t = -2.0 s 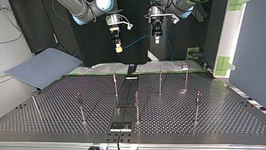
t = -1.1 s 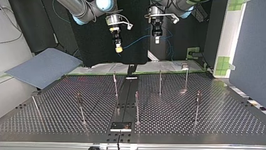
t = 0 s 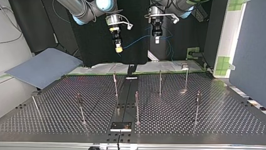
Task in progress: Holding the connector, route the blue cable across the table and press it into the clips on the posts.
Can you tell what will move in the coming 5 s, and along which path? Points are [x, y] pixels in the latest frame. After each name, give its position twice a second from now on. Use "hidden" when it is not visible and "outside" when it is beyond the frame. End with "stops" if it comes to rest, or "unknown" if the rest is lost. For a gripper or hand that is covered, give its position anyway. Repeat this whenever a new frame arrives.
blue cable with connector: [157, 38] [157, 38] [157, 38] [157, 38] [159, 37] [160, 36] [161, 38] [162, 42] [167, 45] [172, 52] [177, 57]
robot's left gripper: [157, 43] [157, 43] [157, 43] [157, 43] [157, 38] [156, 38] [157, 40] [165, 44] [176, 49] [185, 59] [190, 66]
robot's right gripper: [120, 49] [120, 49] [120, 49] [120, 49] [123, 48] [127, 44] [129, 45] [133, 56] [136, 62] [142, 66] [144, 74]

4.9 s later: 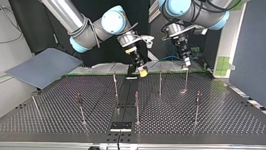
blue cable with connector: [175, 56] [183, 63] [188, 73] [192, 81] [193, 85] [193, 87] [192, 89] [191, 90] [192, 91] [192, 89] [191, 89]
robot's left gripper: [188, 65] [197, 72] [207, 81] [215, 92] [215, 96] [216, 101] [222, 107] [214, 109] [217, 106] [220, 99] [212, 90]
robot's right gripper: [144, 72] [149, 79] [154, 84] [157, 92] [158, 95] [156, 95] [154, 96] [151, 98] stops

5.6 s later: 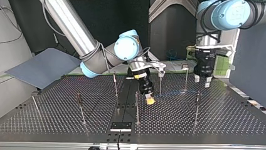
blue cable with connector: [191, 89] [191, 89] [191, 90] [191, 91] [190, 90] [190, 88] [189, 83] [188, 77] stops
robot's left gripper: [203, 84] [190, 86] [186, 91] [183, 99] [182, 100] [180, 93] [174, 80] [173, 76] [171, 73] stops
robot's right gripper: [151, 98] [150, 99] [150, 99] [151, 98] [151, 98] [151, 94] [147, 85] [145, 73] [142, 71] [143, 73] [141, 74]

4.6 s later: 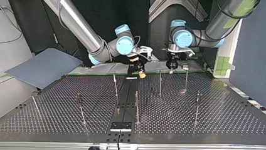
blue cable with connector: [187, 76] [186, 77] [185, 78] [184, 80] [182, 84] [182, 84] [181, 84] [179, 84] [178, 84] stops
robot's left gripper: [171, 73] [170, 74] [171, 77] [172, 81] [172, 87] [172, 87] [173, 79] [168, 67] [162, 61] [150, 68] [148, 72]
robot's right gripper: [143, 73] [141, 73] [138, 74] [135, 76] [131, 80] [129, 81] [126, 80] stops

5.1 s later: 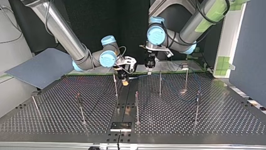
blue cable with connector: [177, 84] [177, 84] [176, 84] [176, 84] [176, 84] [175, 84] [174, 84] [173, 85] [172, 85] [171, 86] [169, 86]
robot's left gripper: [148, 72] [147, 75] [147, 78] [147, 80] [147, 80] [147, 77] [150, 82] [154, 90] [154, 94] [150, 97] [152, 101]
robot's right gripper: [126, 81] [126, 81] [126, 81] [126, 81] [125, 85] [122, 86] [116, 82] [113, 86] [113, 88] [111, 92] [109, 96]

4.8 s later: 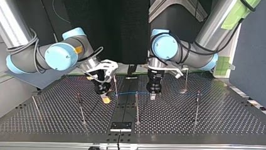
blue cable with connector: [170, 86] [168, 86] [167, 87] [167, 87] [166, 86] [166, 85] stops
robot's left gripper: [153, 99] [153, 105] [155, 110] [156, 106] [152, 96] [145, 84] [134, 84] [120, 84] [119, 91] [119, 99] [118, 105]
robot's right gripper: [109, 96] [109, 98] [104, 102] [103, 102] [104, 102] [103, 102] [101, 103] [98, 104] stops

